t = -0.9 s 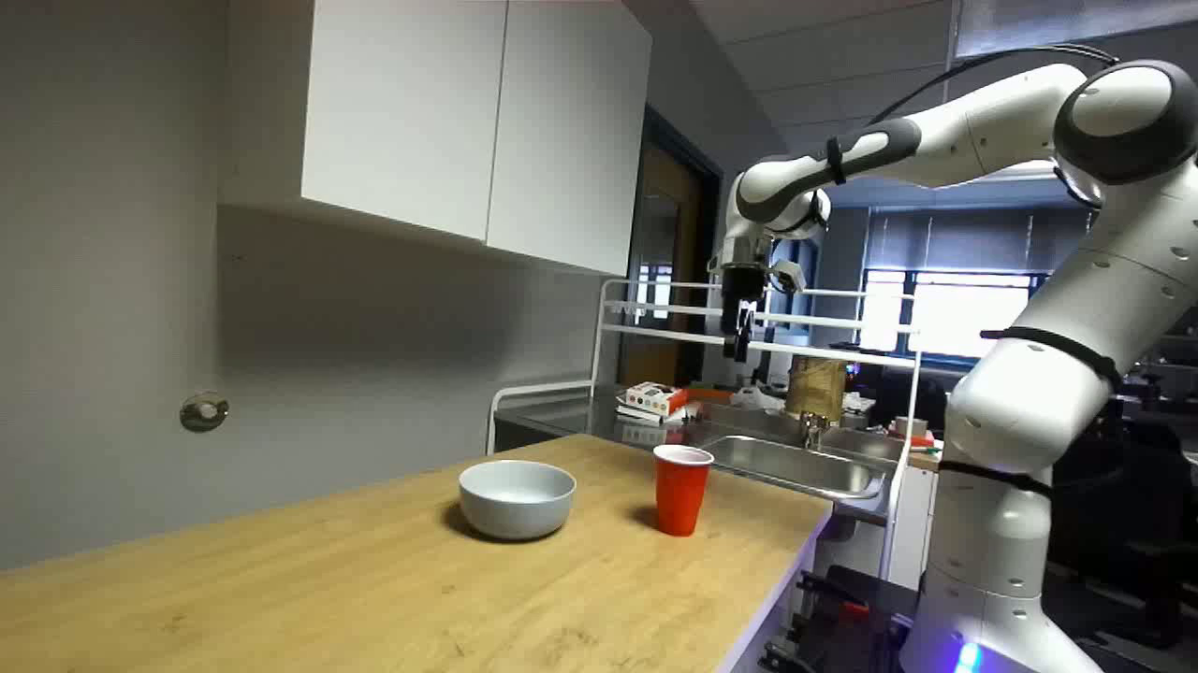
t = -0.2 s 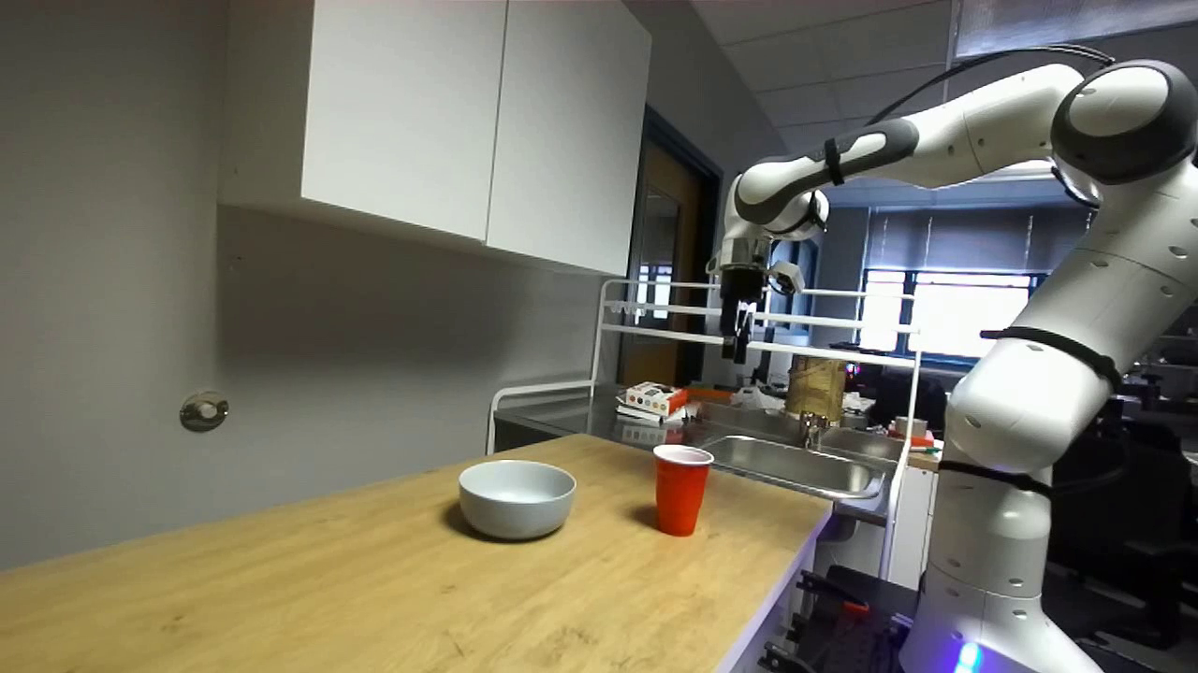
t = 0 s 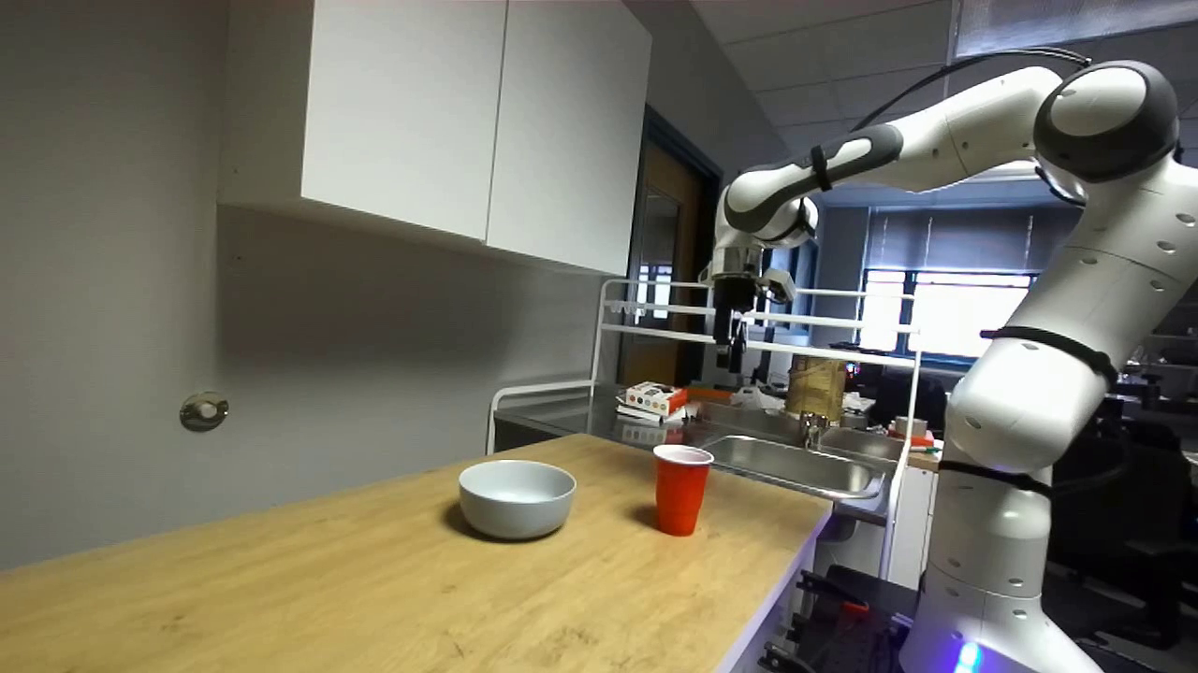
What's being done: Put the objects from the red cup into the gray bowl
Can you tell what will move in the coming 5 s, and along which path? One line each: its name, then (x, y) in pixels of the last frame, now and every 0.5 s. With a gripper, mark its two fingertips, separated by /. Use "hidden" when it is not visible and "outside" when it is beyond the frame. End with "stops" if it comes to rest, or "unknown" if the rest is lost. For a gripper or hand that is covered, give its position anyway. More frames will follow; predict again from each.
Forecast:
red plastic cup: (681, 490) (681, 490) (681, 490) (681, 490) (672, 487) (653, 475) (621, 448) (597, 430) (592, 432) (586, 417) (579, 405)
gripper: (735, 371)/(724, 367) (721, 413)/(703, 407) (720, 450)/(694, 447) (713, 470)/(693, 471) (695, 466)/(694, 466) (679, 457)/(678, 457) (645, 428)/(643, 429) (617, 406)/(616, 407) (613, 415)/(611, 416) (613, 404)/(611, 405) (595, 385)/(594, 387)

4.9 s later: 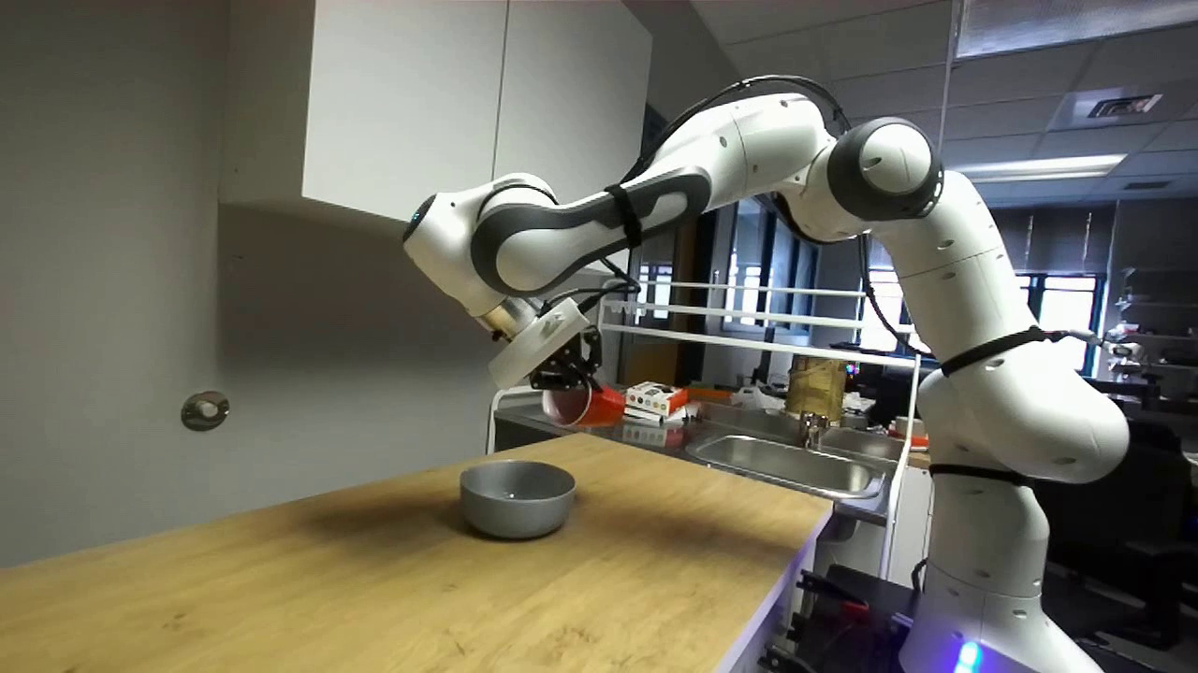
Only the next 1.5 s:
red plastic cup: (580, 404) (571, 409) (562, 415) (556, 419)
gripper: (598, 387)/(597, 388) (582, 387)/(581, 388) (575, 410)/(574, 411) (564, 398)/(563, 399)

